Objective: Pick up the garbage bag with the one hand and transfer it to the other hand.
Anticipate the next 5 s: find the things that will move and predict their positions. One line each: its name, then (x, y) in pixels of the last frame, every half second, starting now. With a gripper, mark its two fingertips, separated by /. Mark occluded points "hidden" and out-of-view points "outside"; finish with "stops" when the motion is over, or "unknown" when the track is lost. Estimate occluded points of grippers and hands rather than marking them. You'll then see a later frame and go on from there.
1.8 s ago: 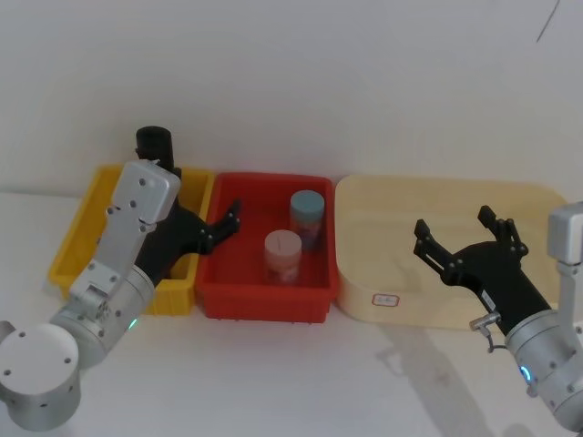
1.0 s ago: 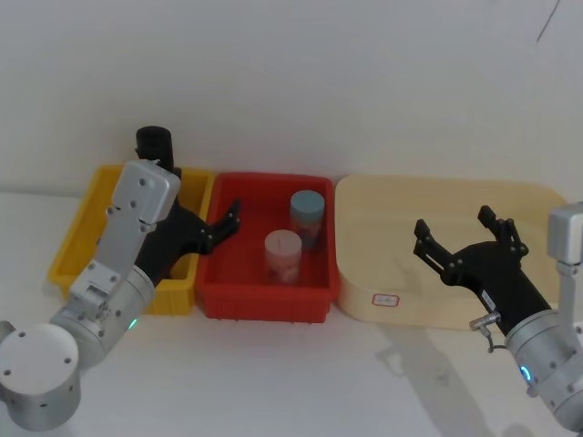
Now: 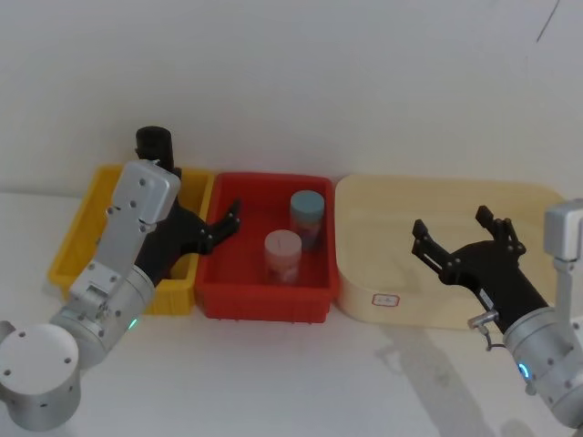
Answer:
pink-lidded jar: (283, 258) (283, 258) (283, 258) (283, 258) (283, 258) (283, 258) (283, 258) (283, 258) (283, 258) (287, 252) (306, 224)
robot's right gripper: (415, 224)/(474, 210) (381, 225)/(435, 210) (330, 214)/(378, 195) (280, 215)/(324, 190) (266, 223)/(308, 193) (263, 235)/(302, 205) (254, 243)/(292, 216) (255, 250)/(292, 225) (256, 253)/(293, 229) (262, 249)/(287, 232) (262, 246)/(287, 230)

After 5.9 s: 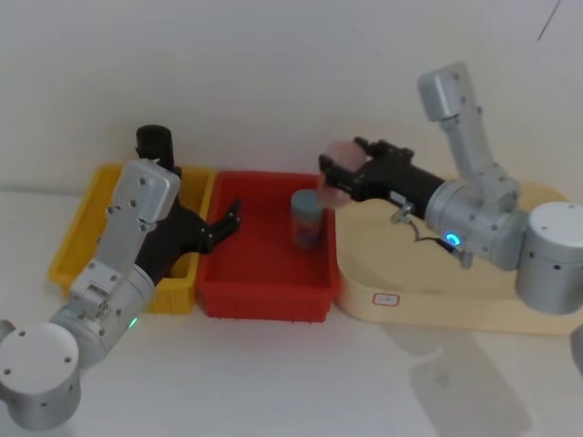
pink-lidded jar: (341, 174) (414, 156) (465, 187) (470, 222) (466, 255) stops
robot's left gripper: (191, 161)/(247, 194) (191, 161)/(247, 194) (191, 161)/(247, 194) (191, 161)/(247, 194) (191, 161)/(247, 194) (185, 142)/(243, 176) (140, 97)/(200, 135) (117, 125)/(171, 163) (112, 170)/(161, 203) (115, 204)/(161, 232) (121, 208)/(166, 232)
robot's right gripper: (321, 160)/(352, 144) (396, 135)/(432, 123) (450, 167)/(488, 160) (456, 204)/(491, 200) (444, 210)/(493, 205) stops

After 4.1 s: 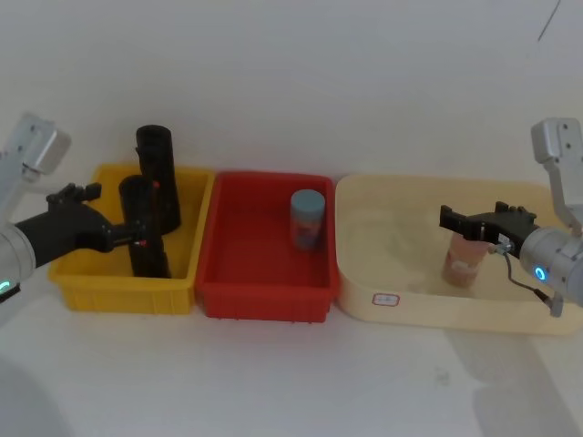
black garbage bag roll: (144, 229) (144, 229) (144, 229) (145, 228) (144, 228) (142, 228) (139, 227) (140, 222) (154, 195) (180, 158) (212, 142)
robot's left gripper: (112, 178)/(160, 210) (116, 207)/(161, 234) (124, 206)/(168, 230) (143, 204)/(185, 227) (145, 211)/(186, 236) (138, 216)/(177, 239) (144, 221)/(166, 235) (145, 222)/(164, 233) (164, 192)/(182, 204) (191, 131)/(207, 145) (223, 124)/(238, 138)
robot's right gripper: (441, 211)/(492, 206) (441, 211)/(492, 206) (441, 211)/(492, 206) (441, 211)/(492, 206) (441, 211)/(492, 206) (441, 211)/(492, 206) (441, 211)/(492, 206) (441, 211)/(492, 206) (440, 200)/(492, 194) (441, 167)/(494, 159) (421, 142)/(473, 130)

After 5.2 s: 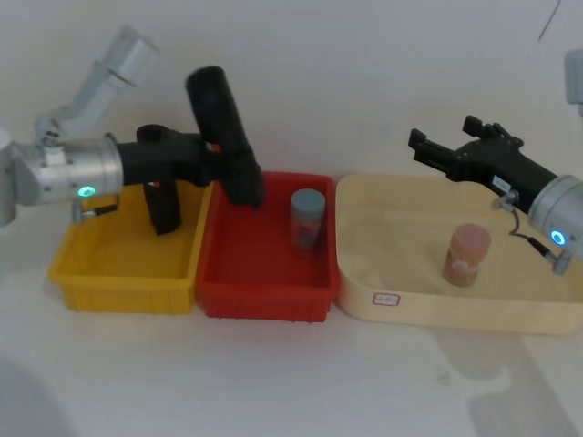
black garbage bag roll: (225, 136) (264, 144) (304, 153) (343, 162) stops
robot's left gripper: (244, 138)/(257, 151) (302, 160)/(313, 174) (343, 161)/(352, 176) (355, 161)/(363, 177) (359, 161)/(366, 177) stops
robot's right gripper: (408, 136)/(460, 122) (382, 129)/(432, 109) (358, 132)/(406, 109) (344, 133)/(390, 110) (337, 130)/(382, 109) (323, 131)/(367, 110) (309, 134)/(352, 112) (301, 137)/(344, 114) (302, 134)/(339, 114) (308, 130)/(332, 117) (308, 130)/(332, 117)

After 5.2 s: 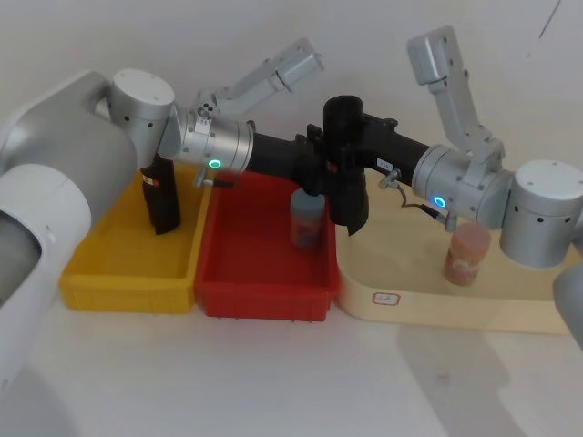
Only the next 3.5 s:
black garbage bag roll: (346, 164) (349, 162) (389, 150) (429, 159) (440, 183) (433, 209) (431, 211) (429, 213)
robot's right gripper: (308, 130)/(331, 117) (312, 127)/(336, 115) (352, 111)/(378, 100) (408, 116)/(434, 112) (421, 137)/(448, 138) (417, 142)/(458, 146) stops

